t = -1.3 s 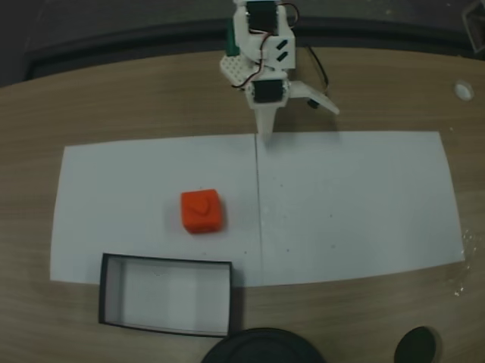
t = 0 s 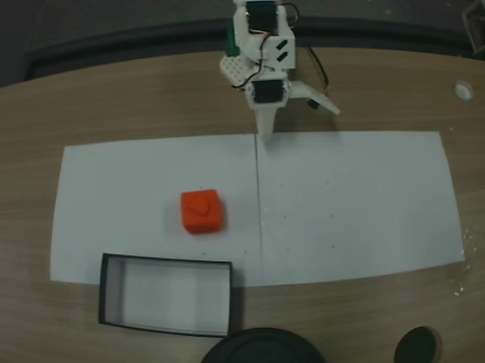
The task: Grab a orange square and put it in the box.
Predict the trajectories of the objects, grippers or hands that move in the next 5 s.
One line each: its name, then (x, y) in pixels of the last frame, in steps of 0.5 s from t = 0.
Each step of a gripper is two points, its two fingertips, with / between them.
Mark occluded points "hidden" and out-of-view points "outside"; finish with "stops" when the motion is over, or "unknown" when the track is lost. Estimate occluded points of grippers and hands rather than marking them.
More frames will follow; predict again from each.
orange cube: (201, 211) (201, 211) (201, 211) (201, 211) (203, 209) (197, 214) (180, 273) (157, 293) (158, 295) (162, 292) (162, 287)
gripper: (268, 154)/(268, 154) (219, 123)/(232, 143) (213, 181)/(232, 165) (203, 221)/(224, 182) (200, 222)/(218, 184) (198, 232)/(206, 214) (167, 283)/(180, 269) (135, 316)/(148, 301) (140, 311)/(151, 297) (135, 302)/(160, 273) (109, 45)/(109, 45)

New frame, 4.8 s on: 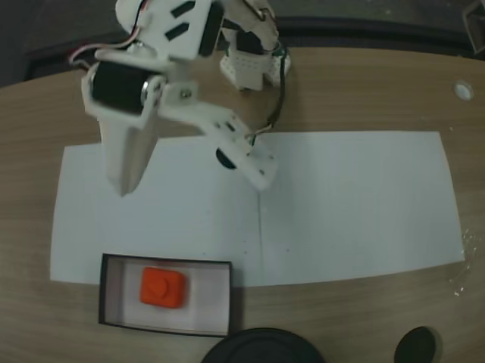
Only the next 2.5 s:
gripper: (95, 220)/(97, 219) outside outside outside (271, 36)/(271, 36) (274, 132)/(274, 132)

